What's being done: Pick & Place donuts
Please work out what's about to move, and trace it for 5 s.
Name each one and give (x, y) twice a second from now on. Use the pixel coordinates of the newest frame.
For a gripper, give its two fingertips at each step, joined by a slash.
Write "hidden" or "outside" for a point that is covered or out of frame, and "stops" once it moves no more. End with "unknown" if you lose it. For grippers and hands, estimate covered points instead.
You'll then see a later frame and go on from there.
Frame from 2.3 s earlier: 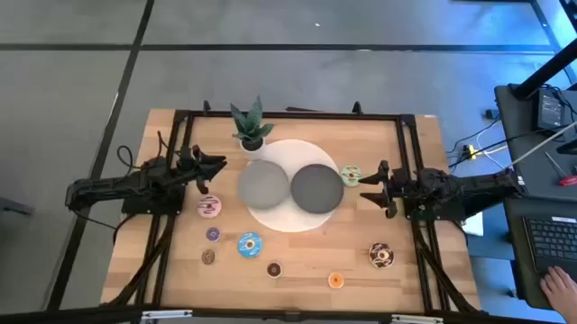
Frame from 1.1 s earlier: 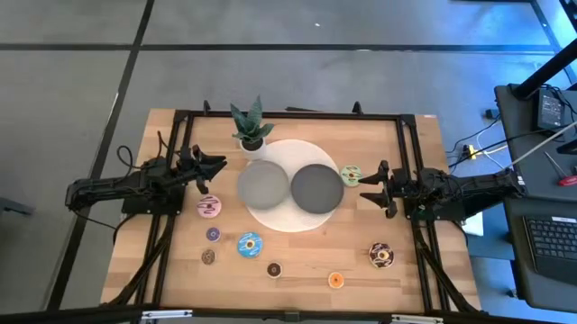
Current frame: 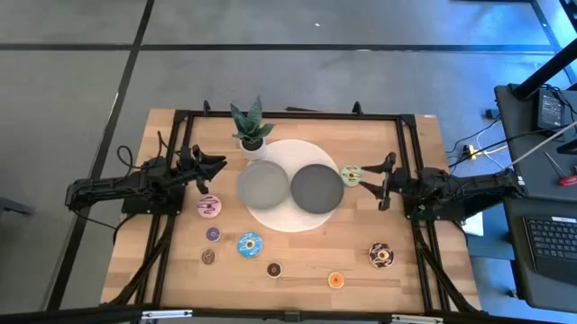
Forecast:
green frosted donut: (351, 176) (351, 176) (351, 176) (351, 176) (351, 176) (343, 172) (333, 168) (324, 166) (320, 171) (317, 177) (317, 178)
robot's right gripper: (359, 182)/(361, 169) (359, 178)/(361, 168) (368, 151)/(373, 143) (356, 159)/(368, 158) (354, 172)/(366, 171) (354, 175)/(362, 173) (349, 166)/(353, 165) (326, 169)/(329, 167) (322, 175)/(326, 174) (320, 176)/(327, 173) (313, 167)/(322, 162)

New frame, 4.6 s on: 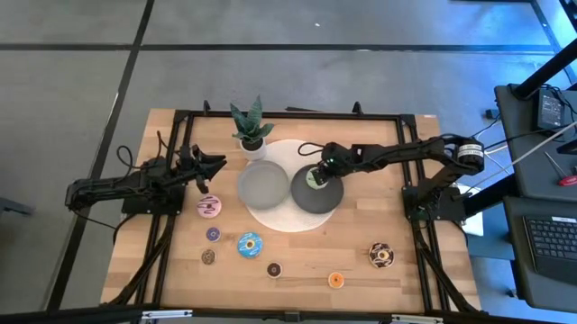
pink frosted donut: (209, 206) (209, 206) (209, 206) (209, 206) (209, 206) (209, 206) (208, 207) (207, 207) (207, 207) (230, 186) (253, 165)
robot's left gripper: (226, 157)/(227, 161) (218, 160)/(219, 163) (204, 183)/(204, 184) (204, 188)/(207, 190) (201, 191)/(209, 196) (200, 195)/(208, 200) (200, 197)/(207, 203) (199, 199)/(205, 206) (202, 200)/(207, 207) (206, 202)/(208, 204) (259, 176)/(260, 177)
robot's right gripper: (318, 174)/(326, 171) (315, 166)/(323, 161) (320, 161)/(329, 156) (319, 160)/(327, 154) (319, 160)/(327, 154) (319, 160)/(327, 154) (319, 160)/(327, 154) (319, 160)/(327, 154) (319, 160)/(327, 154) (319, 160)/(327, 154) (301, 164)/(307, 156)

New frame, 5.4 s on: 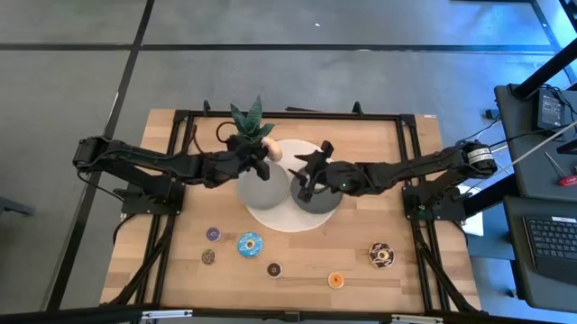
pink frosted donut: (271, 148) (274, 143) (274, 138) (274, 137) (275, 137) (281, 143) (307, 176) (316, 198) stops
robot's left gripper: (269, 144)/(271, 145) (272, 136)/(274, 137) (272, 132)/(274, 134) (272, 133)/(274, 134) (273, 134)/(275, 136) (263, 139)/(270, 146) (251, 148)/(258, 157) stops
robot's right gripper: (289, 168)/(295, 157) (284, 157)/(291, 146) (280, 156)/(287, 144) (280, 150)/(284, 143) (281, 147)/(281, 147) (289, 139)/(289, 139) (314, 183)/(314, 183) (321, 201)/(321, 201) (324, 201)/(324, 201) stops

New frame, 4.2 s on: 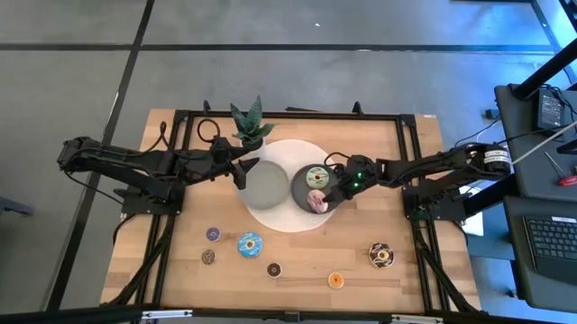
large chocolate sprinkled donut: (381, 255) (381, 255) (381, 255) (381, 255) (381, 255) (381, 255) hidden hidden hidden (352, 217) (346, 211)
robot's left gripper: (252, 149)/(259, 158) (252, 149)/(259, 158) (252, 149)/(259, 158) (252, 149)/(259, 158) (251, 148)/(259, 157) (251, 149)/(259, 156) (251, 149)/(259, 156) (255, 152)/(263, 160) (261, 161)/(268, 168) (255, 154)/(262, 161) (255, 154)/(262, 162)
robot's right gripper: (323, 201)/(324, 201) (322, 198)/(323, 197) (323, 198)/(327, 197) (326, 196)/(331, 195) (355, 199)/(363, 195) (376, 241)/(384, 236) (387, 251)/(395, 246) (387, 252)/(394, 247) (390, 250)/(392, 249) (373, 237)/(375, 235) (335, 188)/(336, 187)

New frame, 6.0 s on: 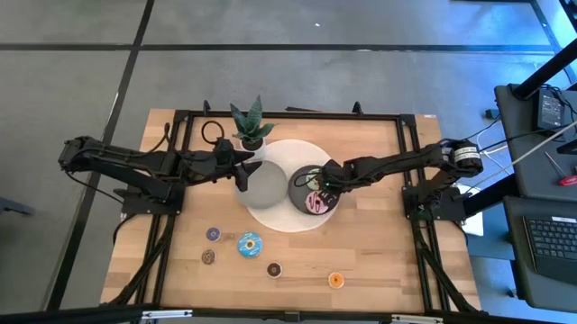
robot's left gripper: (255, 154)/(262, 162) (255, 154)/(262, 162) (257, 160)/(263, 168) (254, 202)/(255, 213) (210, 217)/(219, 224) (203, 226)/(213, 233) (205, 231)/(215, 237) (207, 230)/(215, 235) (211, 230)/(214, 232) stops
robot's right gripper: (332, 187)/(335, 184) (330, 190)/(337, 182) (337, 185)/(346, 178) (341, 175)/(349, 167) stops

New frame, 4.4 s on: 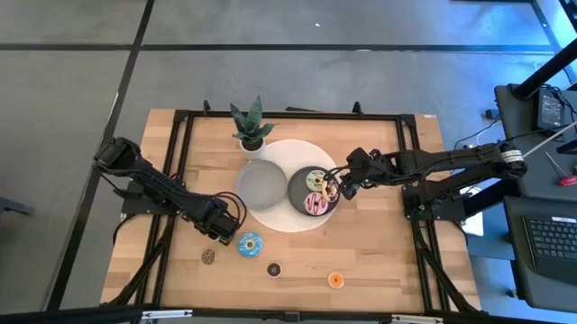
robot's left gripper: (210, 231)/(214, 233) (212, 231)/(213, 232) (233, 211)/(233, 212) (253, 189)/(253, 189) (258, 191)/(258, 192) (259, 191)/(260, 192) (252, 186)/(255, 189) (249, 205)/(252, 209) (222, 241)/(225, 244) (205, 249)/(208, 251) (205, 250)/(209, 252)

